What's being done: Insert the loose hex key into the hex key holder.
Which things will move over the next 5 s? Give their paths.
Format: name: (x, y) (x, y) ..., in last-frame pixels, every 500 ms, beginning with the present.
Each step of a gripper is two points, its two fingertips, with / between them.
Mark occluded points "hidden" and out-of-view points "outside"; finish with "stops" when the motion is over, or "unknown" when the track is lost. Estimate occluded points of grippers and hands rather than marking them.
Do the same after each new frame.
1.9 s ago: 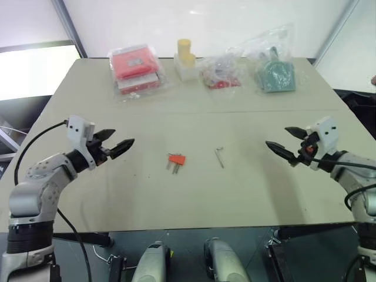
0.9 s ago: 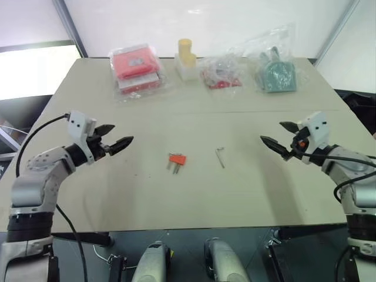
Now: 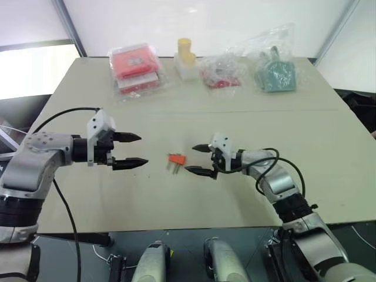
orange hex key holder: (176, 160) (176, 160) (173, 160) (177, 146) (178, 124) (177, 116) (179, 114) (178, 111) (170, 112) stops
left gripper: (142, 138)/(149, 160) (140, 142)/(148, 165) (140, 141)/(149, 162) (139, 132)/(149, 151) (162, 113)/(168, 127) (173, 108)/(179, 120) (177, 111)/(183, 117) (177, 110)/(182, 114) (169, 112)/(174, 116) stops
right gripper: (192, 148)/(184, 167) (184, 150)/(178, 170) (179, 154)/(175, 166) (182, 139)/(181, 151) (182, 127)/(181, 120) (182, 122)/(180, 109) (183, 120)/(183, 107) (181, 133)/(182, 104) (225, 128)/(210, 138) (229, 132)/(215, 147) (219, 138)/(211, 148)

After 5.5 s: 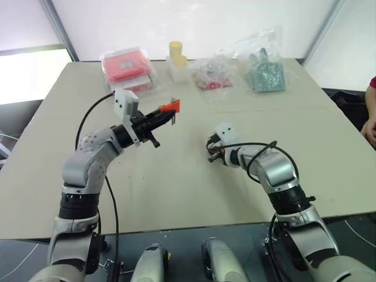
orange hex key holder: (171, 107) (174, 108) (182, 107) (189, 102) (196, 98) (194, 97) (193, 96) (191, 95) (191, 93) (189, 99) (188, 101)
silver hex key: hidden hidden (208, 63) (204, 66) (200, 69) (200, 68) (200, 66) (200, 65) (202, 66) stops
left gripper: (170, 107)/(176, 112) (173, 107)/(178, 111) (181, 106)/(186, 110) (188, 102)/(193, 105) (195, 98)/(200, 101) (193, 97)/(198, 100) (192, 96)/(197, 99) (191, 94)/(196, 97) (190, 92)/(195, 95) (188, 99)/(193, 102) (186, 101)/(192, 104)
right gripper: (210, 145)/(207, 149) (208, 93)/(205, 95) (206, 52)/(203, 53) (202, 55)/(199, 55) (199, 58)/(195, 58) (200, 56)/(196, 57) (201, 55)/(197, 56) (201, 53)/(198, 54) (204, 55)/(200, 56) stops

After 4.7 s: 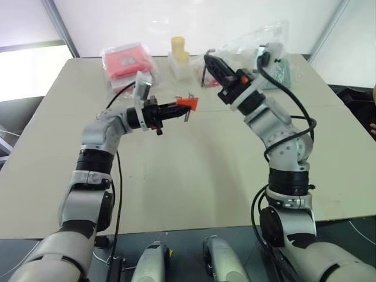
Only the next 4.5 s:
orange hex key holder: (187, 104) (188, 100) (190, 96) (190, 96) (191, 98) (195, 99) (196, 97) (194, 95) (192, 90) (193, 86)
silver hex key: (205, 67) (204, 68) (203, 69) (204, 70) (206, 71) (206, 69) (205, 69) (204, 69) (203, 70) (200, 83)
left gripper: (186, 104)/(192, 107) (187, 100)/(192, 103) (189, 96)/(194, 100) (189, 95)/(194, 99) (190, 98)/(195, 102) (194, 99)/(199, 103) (195, 97)/(200, 101) (193, 95)/(198, 98) (192, 90)/(197, 93) (192, 86)/(197, 89)

